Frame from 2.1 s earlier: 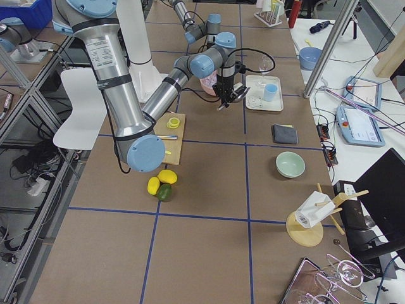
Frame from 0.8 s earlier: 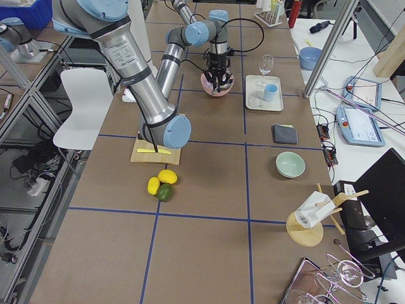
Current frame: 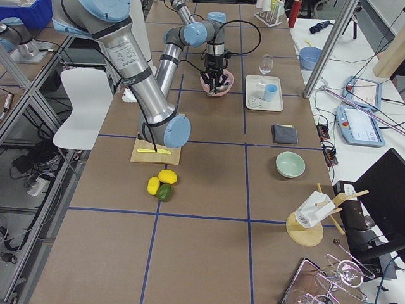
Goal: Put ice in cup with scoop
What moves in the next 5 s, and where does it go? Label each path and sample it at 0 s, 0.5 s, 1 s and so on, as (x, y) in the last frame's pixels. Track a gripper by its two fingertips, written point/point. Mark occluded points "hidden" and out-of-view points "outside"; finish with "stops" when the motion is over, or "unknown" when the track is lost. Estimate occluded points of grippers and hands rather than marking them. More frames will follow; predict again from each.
robot's right gripper: (211, 93)/(215, 94) (210, 93)/(214, 94) (212, 94)/(216, 95) (213, 90)/(217, 90) (213, 85)/(217, 84) (215, 81)/(219, 81) (212, 81)/(216, 80) (211, 81)/(214, 80) stops

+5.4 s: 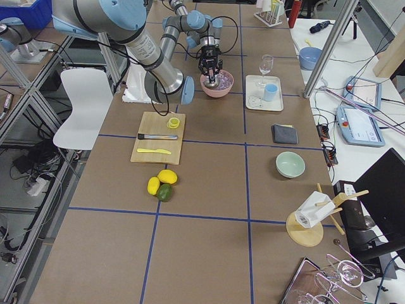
metal scoop: (211, 80) (212, 82) (213, 83) (214, 84) (215, 84) (216, 84) (216, 84) (217, 83) (220, 81) (224, 79) (229, 77)
robot's right gripper: (211, 84)/(214, 83) (211, 85)/(215, 84) (210, 89)/(214, 88) (211, 92)/(214, 91) (211, 96)/(215, 96) (212, 95)/(215, 95) (212, 97)/(215, 97) (212, 97)/(215, 97) (213, 98)/(217, 98) (216, 95)/(219, 96) (221, 90)/(225, 91)

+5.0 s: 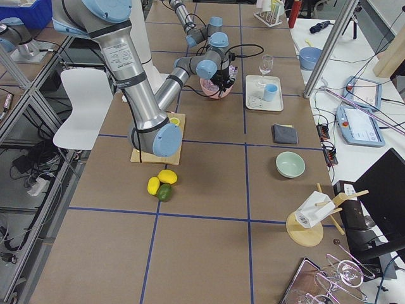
metal scoop: (228, 77) (236, 80) (240, 81) (243, 83) (246, 84) (250, 84) (255, 84) (256, 85) (256, 85) (256, 86) (260, 87)
robot's left gripper: (216, 75)/(203, 74) (223, 64)/(210, 64) (241, 46)/(229, 48) (251, 31)/(241, 35) (250, 30)/(241, 35) (252, 25)/(243, 31) (252, 21)/(245, 28) stops
robot's right gripper: (221, 90)/(225, 91) (226, 90)/(229, 91) (229, 91)/(232, 93) (230, 92)/(233, 94) (232, 94)/(235, 96) (234, 96)/(237, 98) (242, 92)/(245, 94) (244, 90)/(247, 92) (242, 93)/(244, 95) (244, 90)/(246, 92) (248, 90)/(251, 92)

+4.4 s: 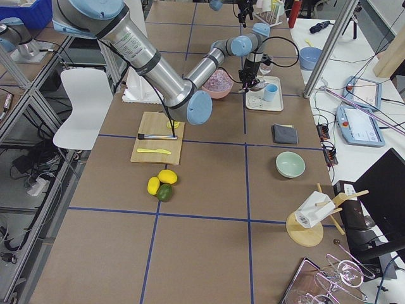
metal scoop: (255, 86) (260, 87) (262, 86) (263, 85) (264, 85) (265, 85) (266, 86) (265, 88) (260, 98) (259, 112) (258, 125)
robot's right gripper: (243, 91)/(246, 93) (248, 90)/(250, 91) (251, 87)/(254, 89) (251, 87)/(254, 88) (254, 85)/(257, 86) (256, 86)/(259, 87) (257, 86)/(261, 87) (255, 89)/(259, 90) (249, 101)/(253, 103) (248, 115)/(252, 117) (243, 129)/(246, 131)

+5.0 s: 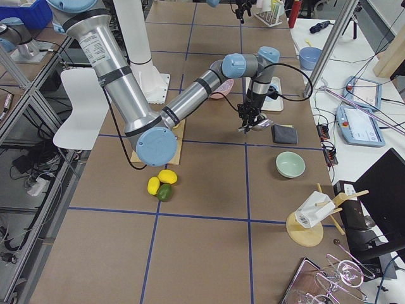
metal scoop: (258, 125) (248, 137) (232, 145) (217, 152) (214, 158) (214, 158) (214, 158) hidden hidden hidden hidden
robot's left gripper: (250, 17)/(243, 24) (249, 17)/(243, 23) (249, 17)/(243, 24) (249, 17)/(243, 24) (249, 17)/(243, 24) (249, 17)/(243, 24) (249, 17)/(242, 24) (247, 12)/(242, 19) outside/(237, 4) outside/(231, 2) outside/(230, 1)
robot's right gripper: (243, 129)/(247, 131) (230, 138)/(231, 141) (212, 141)/(212, 144) (198, 150)/(198, 154) (196, 155)/(195, 158) (196, 153)/(195, 157) (199, 139)/(198, 150) (217, 141)/(218, 157) (223, 175)/(227, 196) (225, 185)/(229, 206) (222, 188)/(224, 210)

